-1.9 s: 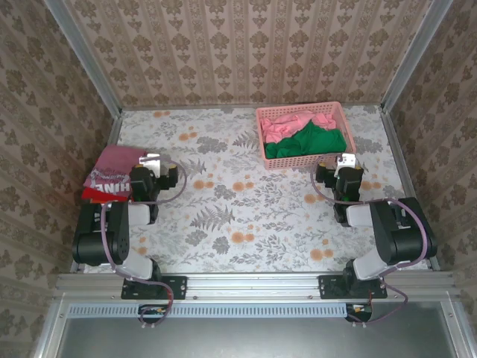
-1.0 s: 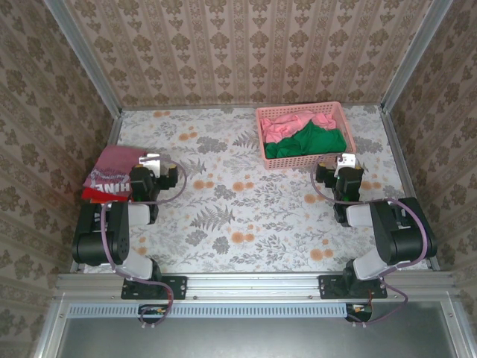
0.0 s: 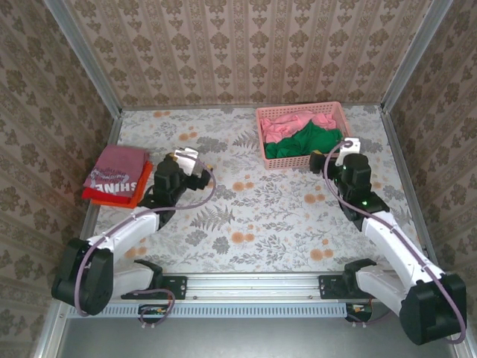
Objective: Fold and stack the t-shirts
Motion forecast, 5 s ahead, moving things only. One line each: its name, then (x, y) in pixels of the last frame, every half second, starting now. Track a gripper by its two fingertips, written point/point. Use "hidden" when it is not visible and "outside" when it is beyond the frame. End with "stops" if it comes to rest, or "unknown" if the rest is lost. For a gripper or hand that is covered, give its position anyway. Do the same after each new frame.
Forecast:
pink plastic basket: (305, 135) (305, 135) (307, 135) (315, 132) (339, 126) (351, 119) (355, 115) stops
pink t-shirt: (296, 125) (296, 125) (298, 125) (308, 121) (332, 114) (344, 106) stops
green t-shirt: (307, 142) (307, 142) (309, 142) (319, 138) (343, 131) (353, 123) stops
robot's left gripper: (180, 155)/(206, 165) (197, 167)/(221, 181) (199, 174)/(222, 188) (201, 175)/(224, 188) (211, 162)/(234, 176) (217, 154)/(240, 168) (217, 153)/(240, 167) (220, 156)/(242, 169) (232, 151)/(252, 167) (243, 156)/(262, 174) (244, 155)/(263, 173)
robot's right gripper: (317, 152)/(346, 153) (261, 151)/(287, 147) (257, 149)/(266, 148) (266, 149)/(268, 149) (295, 135)/(297, 135) (310, 126)/(312, 125) (313, 122)/(315, 122) (304, 122)/(322, 120) (337, 99)/(357, 101) (335, 99)/(345, 101) (337, 100)/(337, 100)

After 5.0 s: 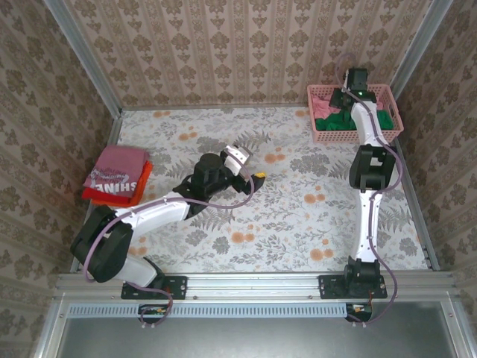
pink t-shirt: (345, 105) (336, 100) (326, 94) (272, 107) (260, 120) (248, 132) (236, 144) (272, 151) (294, 156) stops
robot's left gripper: (244, 155)/(263, 173) (236, 156)/(256, 173) (226, 154)/(248, 169) (178, 152)/(203, 155) (166, 161)/(191, 159) (166, 163)/(190, 161) (158, 164)/(182, 160) (165, 172)/(189, 168) (214, 171)/(236, 172) (251, 172)/(263, 171) (264, 172)/(264, 172)
robot's right gripper: (337, 99)/(337, 99) (333, 69)/(333, 69) (328, 64)/(328, 64) (282, 65)/(282, 65) (270, 86)/(270, 86) (272, 87)/(272, 87) (241, 96)/(241, 96) (306, 120)/(306, 120) (326, 127)/(346, 137) (322, 143)/(342, 152) (292, 158)/(307, 160)

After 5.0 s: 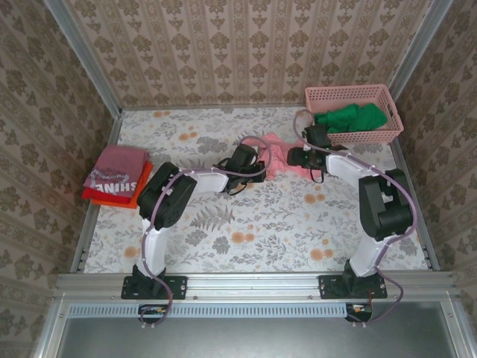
pink t-shirt: (290, 156) (287, 156) (292, 151) (291, 145) (260, 155) (255, 178) (249, 179) stops
robot's left gripper: (264, 172)/(264, 172) (261, 175)/(261, 175) (241, 151)/(241, 151) (197, 130)/(197, 130) (172, 148)/(172, 148) (152, 146)/(152, 146) (179, 150)/(180, 150) (169, 137)/(194, 137) (161, 185)/(182, 179) (172, 198)/(182, 195) (174, 195)/(181, 193)
robot's right gripper: (293, 158)/(308, 160) (294, 156)/(294, 156) (328, 114)/(328, 114) (366, 101)/(366, 101) (352, 121)/(352, 121) (352, 124)/(352, 124) (324, 139)/(324, 139) (317, 126)/(338, 134) (320, 154)/(340, 162) (315, 157)/(335, 166) (315, 158)/(335, 167)

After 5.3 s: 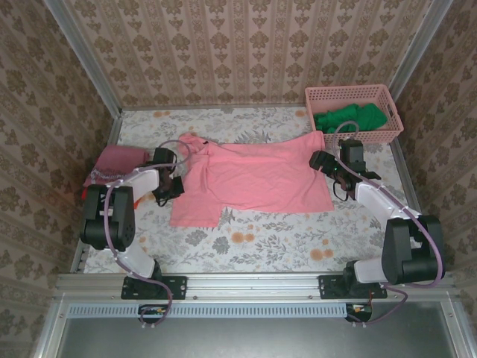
pink t-shirt: (248, 178) (247, 179) (247, 179) (246, 180) (245, 180) (245, 180) (245, 180) (244, 180) (244, 180) (242, 172) (241, 151)
robot's left gripper: (175, 195)/(175, 195) (168, 196)/(175, 193) (172, 201)/(179, 198) (173, 200)/(173, 200) (169, 202)/(177, 199) (169, 206)/(178, 202) (169, 204)/(177, 200) (171, 202)/(171, 202) (171, 202)/(171, 202) (174, 198)/(174, 198) (144, 132)/(144, 132)
robot's right gripper: (315, 159)/(335, 168) (315, 159)/(335, 168) (315, 159)/(335, 168) (318, 164)/(337, 174) (321, 195)/(338, 206) (316, 199)/(334, 210) (315, 200)/(333, 210) (319, 200)/(334, 209) (320, 208)/(330, 213) (327, 201)/(327, 201) (346, 123)/(346, 123)

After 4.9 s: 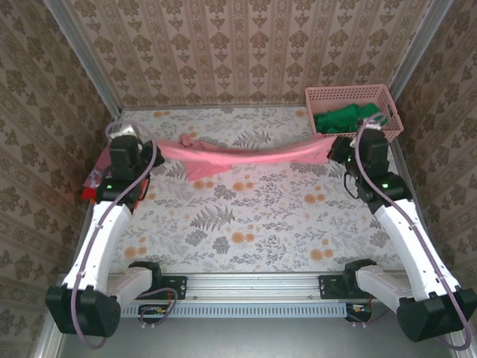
pink t-shirt: (239, 155) (250, 133) (237, 133) (225, 105) (229, 130) (234, 155) (236, 166) stops
robot's left gripper: (154, 146)/(154, 146) (110, 90)/(110, 90) (96, 52)/(96, 51) (110, 34)/(110, 34) (113, 86)/(114, 86) (163, 201)/(163, 201) (162, 208)/(162, 208) (154, 206)/(164, 197) (151, 206)/(162, 197) (160, 223)/(167, 216) (163, 221)/(167, 218)
robot's right gripper: (339, 140)/(339, 140) (380, 74)/(380, 74) (383, 44)/(383, 44) (342, 30)/(342, 30) (346, 81)/(347, 81) (323, 186)/(323, 186) (325, 195)/(326, 195) (300, 177)/(318, 181) (292, 178)/(308, 182) (296, 178)/(313, 182) (299, 180)/(315, 184)

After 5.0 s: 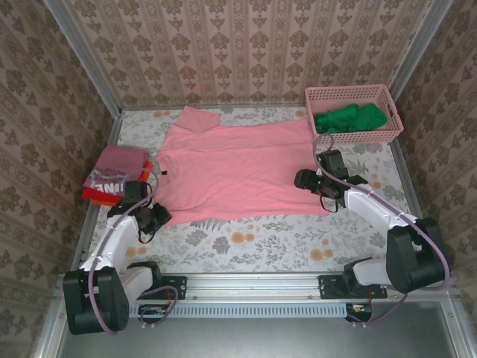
pink t-shirt: (236, 168) (236, 168) (236, 168) (236, 168) (236, 168) (236, 169) (236, 165) (236, 160) stops
robot's left gripper: (163, 222)/(167, 218) (164, 220)/(164, 220) (164, 214)/(164, 214) (164, 210)/(164, 210) (164, 209)/(164, 208) (158, 206)/(158, 206) (157, 192)/(157, 191) (157, 177)/(157, 177) (159, 168)/(159, 167) (161, 164)/(161, 164) (162, 165)/(162, 165)
robot's right gripper: (299, 180)/(315, 184) (312, 183)/(327, 189) (323, 202)/(332, 209) (322, 209)/(328, 214) (324, 212)/(324, 212) (335, 207)/(335, 207) (335, 191)/(335, 191) (332, 175)/(332, 175) (330, 169)/(330, 169) (328, 166)/(328, 166) (326, 164)/(326, 164)

